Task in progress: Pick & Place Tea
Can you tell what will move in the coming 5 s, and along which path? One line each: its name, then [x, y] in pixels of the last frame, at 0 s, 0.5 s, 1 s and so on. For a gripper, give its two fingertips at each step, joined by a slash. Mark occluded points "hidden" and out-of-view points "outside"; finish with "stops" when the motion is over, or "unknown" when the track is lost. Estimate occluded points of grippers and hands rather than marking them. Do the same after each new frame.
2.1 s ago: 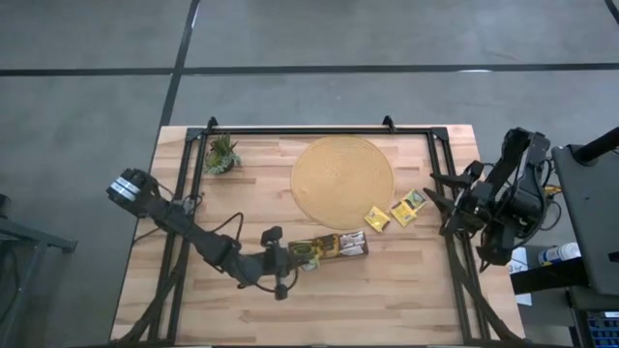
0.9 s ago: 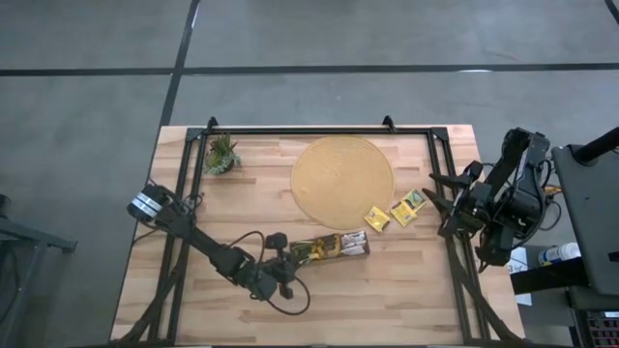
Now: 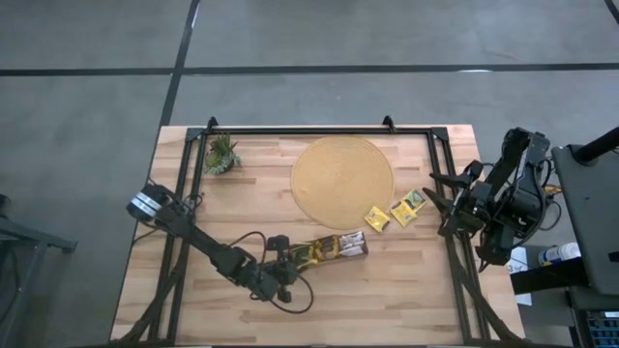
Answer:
robot's left gripper: [308, 262]/[309, 267] [306, 251]/[308, 262] [307, 261]/[307, 267] [304, 262]/[304, 262] [303, 266]/[303, 266] [304, 265]/[304, 265] [304, 260]/[304, 260] [303, 250]/[305, 256] [304, 237]/[308, 247] [308, 263]/[310, 272] [308, 260]/[308, 260]

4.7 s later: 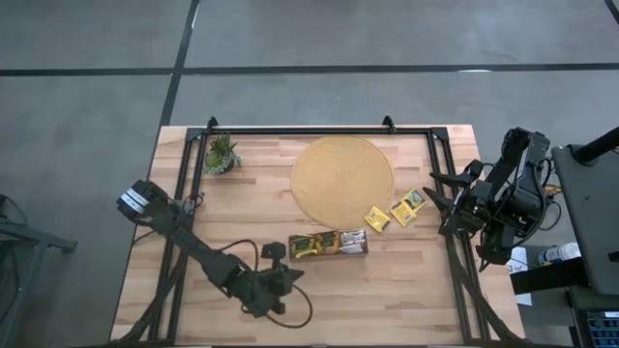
robot's left gripper: [305, 272]/[305, 273] [310, 257]/[310, 257] [307, 251]/[307, 251] [315, 256]/[315, 256] [307, 258]/[307, 258] [313, 257]/[313, 257] [303, 260]/[303, 260] [297, 265]/[297, 265] [304, 263]/[304, 263] [307, 259]/[307, 259] [307, 253]/[307, 253]

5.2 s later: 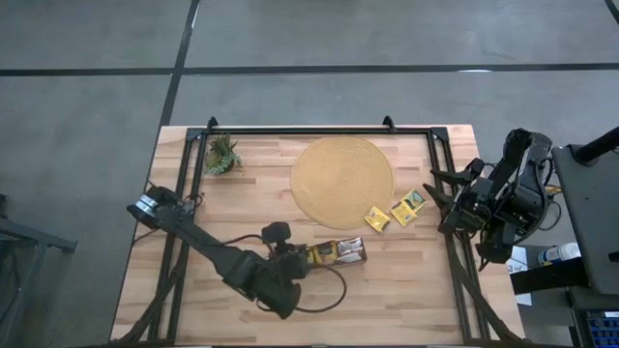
robot's left gripper: [306, 245]/[306, 245] [300, 237]/[300, 237] [292, 231]/[292, 231] [293, 247]/[293, 247] [279, 230]/[279, 230] [271, 224]/[271, 224] [273, 218]/[273, 218] [273, 218]/[273, 218] [273, 219]/[273, 219] [272, 223]/[272, 223] [273, 224]/[273, 224]
robot's right gripper: [424, 185]/[430, 172] [423, 185]/[430, 172] [418, 194]/[424, 180] [419, 193]/[425, 179] [420, 190]/[427, 177] [428, 183]/[433, 170] [433, 191]/[434, 176] [436, 204]/[437, 189] [412, 190]/[421, 178] [410, 199]/[418, 186] [404, 194]/[413, 182]

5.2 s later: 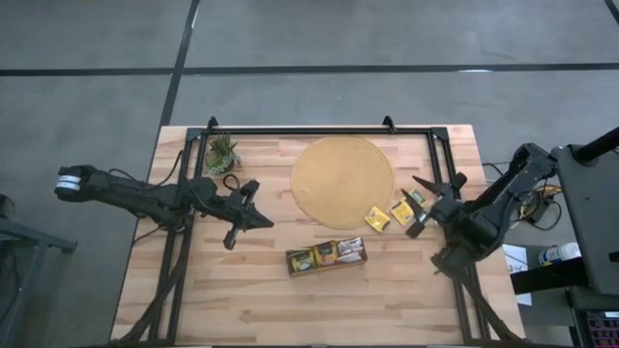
robot's right gripper: [402, 190]/[412, 179] [393, 183]/[404, 173] [378, 176]/[391, 168] [372, 174]/[385, 166] [378, 180]/[389, 170] [381, 175]/[391, 165] [387, 173]/[396, 161] [359, 210]/[355, 194] [364, 193]/[362, 178] [354, 188]/[353, 173] [369, 204]/[370, 192]

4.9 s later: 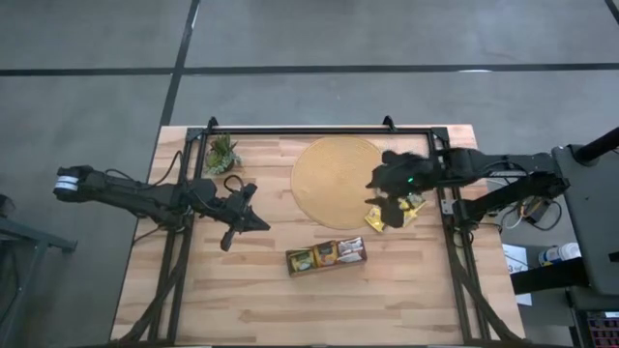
yellow tea packet: [377, 218] [377, 218] [377, 218] [375, 219] [370, 213] [358, 199] [347, 201] [337, 204] [327, 207] [318, 214] [312, 219]
robot's left gripper: [269, 227]/[269, 227] [269, 227]/[269, 227] [269, 227]/[269, 227] [273, 224]/[273, 224] [286, 214]/[286, 214] [288, 202]/[288, 202] [304, 210]/[304, 210] [324, 222]/[324, 233] [316, 202]/[321, 217] [319, 211]/[320, 212] [314, 222]/[314, 223]
robot's right gripper: [365, 201]/[365, 188] [374, 211]/[377, 199] [379, 218]/[382, 208] [377, 227]/[381, 218] [377, 220]/[377, 220] [357, 196]/[357, 196] [345, 192]/[345, 192] [337, 201]/[337, 201] [328, 205]/[328, 205] [321, 212]/[321, 212] [320, 220]/[325, 208]

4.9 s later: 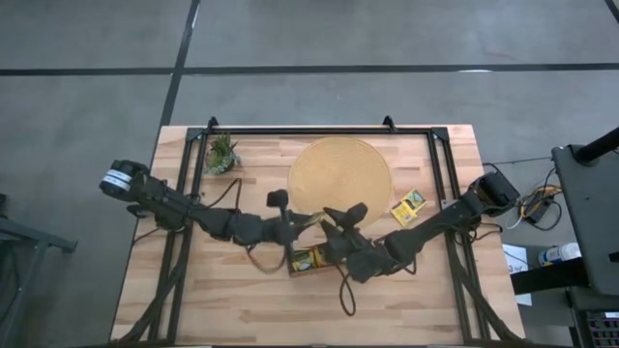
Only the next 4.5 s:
yellow tea packet: [315, 218] [302, 225] [313, 238] [319, 243] [317, 244] [317, 246] [317, 246] [318, 247] [319, 247] [316, 255]
robot's left gripper: [318, 217]/[318, 218] [300, 228]/[300, 229] [313, 243]/[313, 243] [320, 249]/[319, 249] [321, 252]/[321, 252] [322, 251]/[322, 251] [322, 251]/[322, 251] [325, 255]/[325, 256] [324, 251]/[324, 260] [307, 257]/[310, 273]
robot's right gripper: [320, 217]/[325, 208] [317, 247]/[318, 228] [314, 236]/[314, 221] [318, 245]/[316, 231] [320, 245]/[318, 232] [322, 250]/[319, 237] [322, 245]/[321, 245] [322, 246]/[322, 246] [323, 246]/[323, 246] [318, 250]/[318, 250]

